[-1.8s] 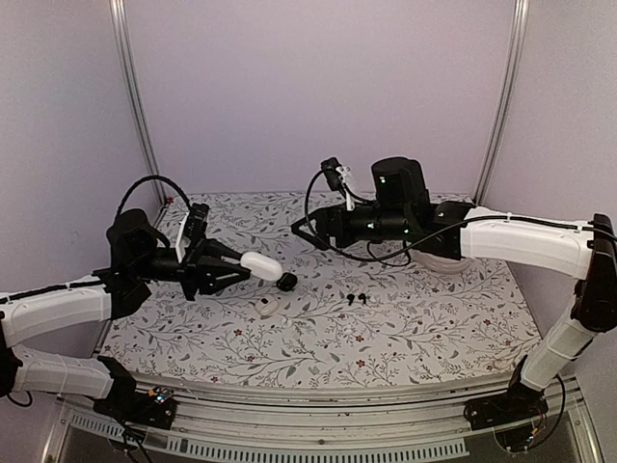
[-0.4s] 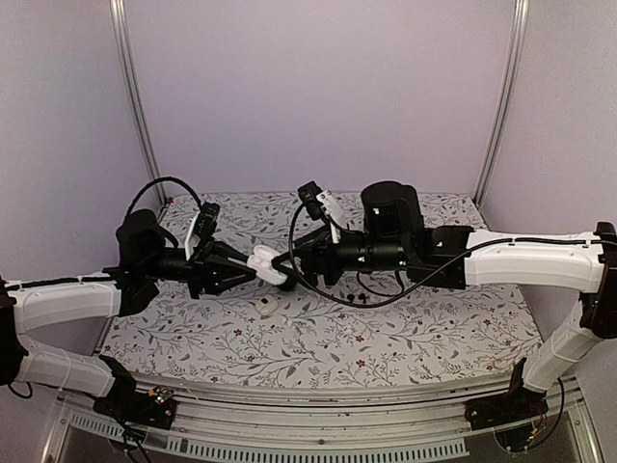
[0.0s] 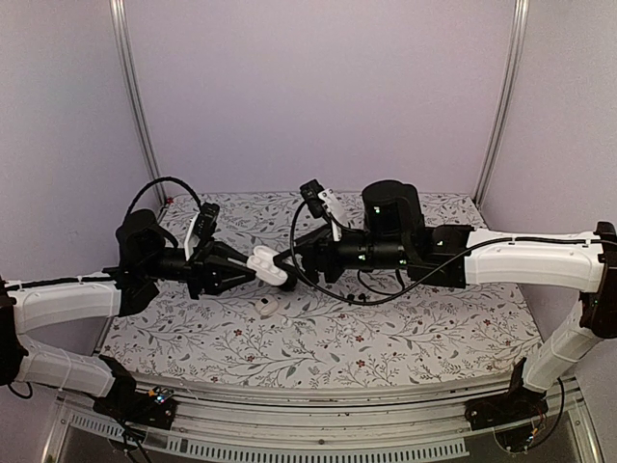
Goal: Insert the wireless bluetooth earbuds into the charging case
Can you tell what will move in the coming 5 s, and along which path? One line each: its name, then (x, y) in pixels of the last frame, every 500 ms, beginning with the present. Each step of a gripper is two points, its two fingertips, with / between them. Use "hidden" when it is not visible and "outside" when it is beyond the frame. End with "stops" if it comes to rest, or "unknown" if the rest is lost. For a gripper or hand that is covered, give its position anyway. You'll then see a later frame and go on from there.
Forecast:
white charging case: (267, 265) (268, 260) (255, 238) (251, 236) (249, 236) (249, 237) (249, 238) (249, 239) stops
robot's left gripper: (257, 269)/(254, 275) (258, 262)/(256, 268) (244, 244)/(244, 249) (238, 238)/(239, 244) (237, 241)/(238, 247) (237, 243)/(238, 249) (237, 243)/(238, 249) stops
robot's right gripper: (276, 260)/(297, 244) (274, 262)/(296, 245) (321, 261)/(343, 254) (344, 331)/(358, 329) (339, 328)/(355, 326) (332, 326)/(346, 323) (334, 329)/(347, 326) (341, 330)/(354, 327) (352, 333)/(359, 332) (352, 328)/(363, 326) (355, 325)/(358, 325)

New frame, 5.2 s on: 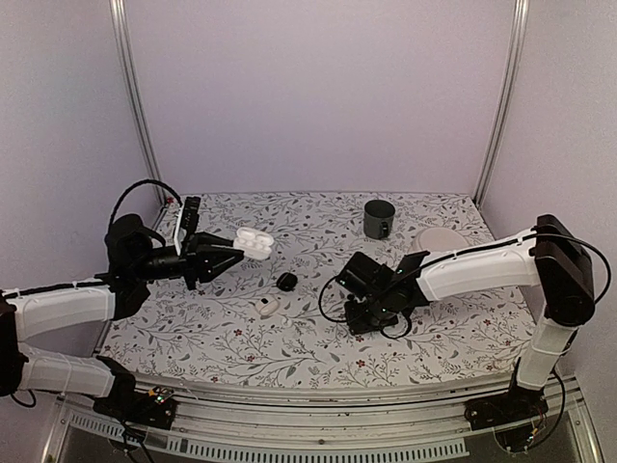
white charging case: (254, 243) (261, 256) (269, 265) (272, 270) (271, 271) (271, 268) (272, 266) (273, 266) (274, 266) (272, 260) (271, 253)
white earbud: (350, 330) (340, 263) (299, 267) (282, 270) (281, 273) (279, 271) (278, 268) (278, 269) (278, 268) (277, 262) (276, 255)
robot's left gripper: (242, 248)/(242, 254) (251, 263)/(249, 269) (262, 274)/(259, 281) (264, 271)/(260, 278) (263, 272)/(260, 279) (263, 267)/(260, 274) (263, 272)/(260, 277) (261, 267)/(259, 273) (265, 268)/(263, 273) (264, 261)/(262, 266) (261, 254)/(259, 259)
robot's right gripper: (357, 323)/(359, 323) (337, 259)/(339, 258) (290, 264)/(291, 262) (280, 272)/(281, 270) (280, 276)/(281, 274) (279, 272)/(280, 270) (279, 272)/(281, 270) (277, 273)/(281, 267) (280, 268)/(283, 263) (278, 262)/(285, 254) (276, 254)/(285, 245)

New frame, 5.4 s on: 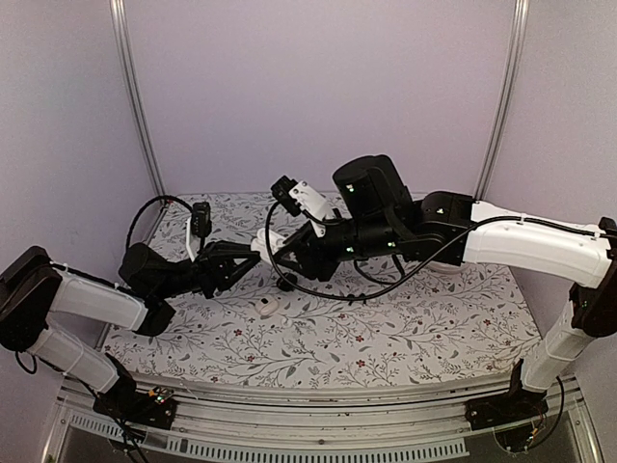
white charging case: (270, 247) (270, 246) (271, 245) (272, 238) (270, 225) (269, 221) (270, 221) (268, 220) stops
white earbud: (275, 249) (276, 247) (277, 245) (279, 236) (277, 223) (277, 219) (277, 219) (276, 218) (271, 216) stops
robot's left gripper: (261, 252)/(259, 257) (262, 253)/(260, 257) (262, 250)/(260, 255) (261, 241)/(259, 247) (258, 228)/(256, 232) (258, 226)/(256, 231) (259, 227)/(257, 232) (259, 227)/(257, 231) (257, 223)/(255, 228) (260, 225)/(257, 231) (261, 228)/(259, 234)
robot's right gripper: (276, 257)/(288, 244) (285, 236)/(305, 222) (286, 241)/(308, 230) (290, 246)/(307, 245) (291, 243)/(302, 235) (279, 234)/(289, 228) (274, 232)/(280, 227) (274, 232)/(278, 229) (272, 227)/(275, 224) (266, 230)/(269, 227) (264, 234)/(271, 230)

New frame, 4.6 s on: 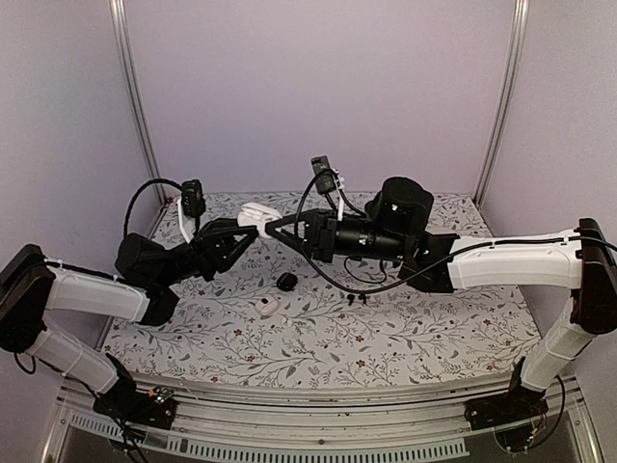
white charging case: (259, 219) (263, 223) (265, 229) (268, 234) (269, 238) (270, 239) (269, 239) (268, 236) (265, 229) (251, 229) (233, 232)
white earbud: (267, 217) (271, 222) (274, 230) (277, 235) (279, 239) (280, 240) (280, 240) (282, 245) (290, 258) (328, 347) hidden
robot's left gripper: (260, 225)/(257, 231) (262, 230)/(260, 236) (263, 234)/(260, 242) (267, 243)/(265, 251) (269, 244)/(267, 251) (269, 244)/(267, 252) (269, 243)/(267, 251) (267, 239)/(265, 245) (261, 232)/(259, 239) (250, 234)/(249, 239) (230, 239)/(230, 243)
robot's right gripper: (266, 230)/(269, 227) (267, 234)/(274, 229) (300, 224)/(309, 221) (287, 219)/(292, 217) (286, 244)/(292, 241) (285, 243)/(291, 241) (285, 243)/(288, 242) (284, 248)/(287, 247) (289, 251)/(296, 246) (313, 252)/(322, 249) (319, 346)/(328, 341)

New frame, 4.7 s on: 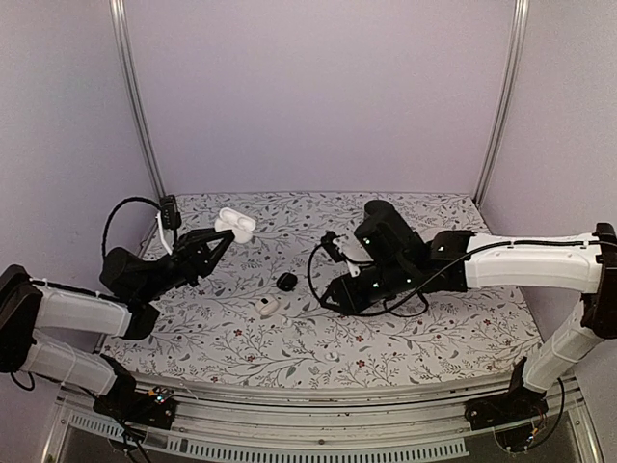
white charging case: (235, 225) (231, 238) (230, 239) (231, 241) (231, 241) (232, 241) (232, 241) (232, 241) (232, 241) (238, 243) (247, 246)
robot's left gripper: (232, 229)/(232, 233) (228, 242)/(228, 247) (226, 242)/(225, 248) (228, 244)/(227, 249) (229, 245)/(228, 250) (229, 244)/(228, 250) (229, 244)/(228, 250) (229, 245)/(228, 250) (229, 244)/(227, 249) (232, 247)/(231, 252) (241, 250)/(240, 254)
robot's right gripper: (320, 305)/(331, 300) (322, 354)/(330, 349) (325, 360)/(334, 353) (327, 362)/(335, 354) (323, 362)/(331, 354) (324, 364)/(332, 356) (326, 366)/(333, 358) (321, 359)/(329, 350) (325, 354)/(332, 347) (330, 348)/(331, 347) (337, 333)/(338, 332)

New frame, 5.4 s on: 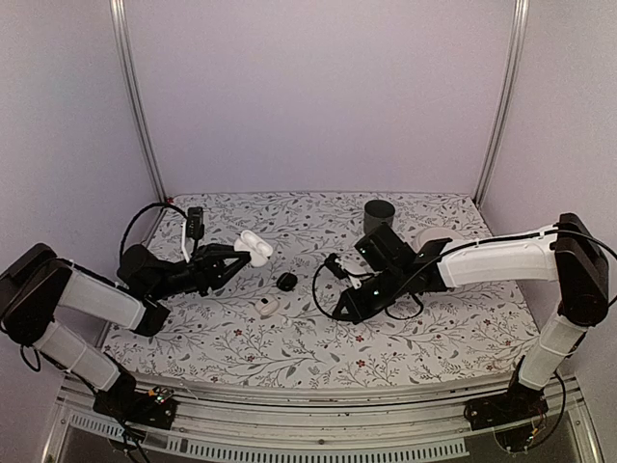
white earbud: (342, 312) (344, 318) (346, 325) stops
robot's right gripper: (335, 316)/(336, 316) (339, 326)/(340, 326) (340, 324)/(345, 323) (344, 320)/(351, 319) (345, 319)/(352, 318) (347, 320)/(354, 318) (346, 322)/(355, 319) (346, 319)/(356, 316) (346, 321)/(356, 318) (347, 326)/(357, 322) (349, 319)/(360, 316)

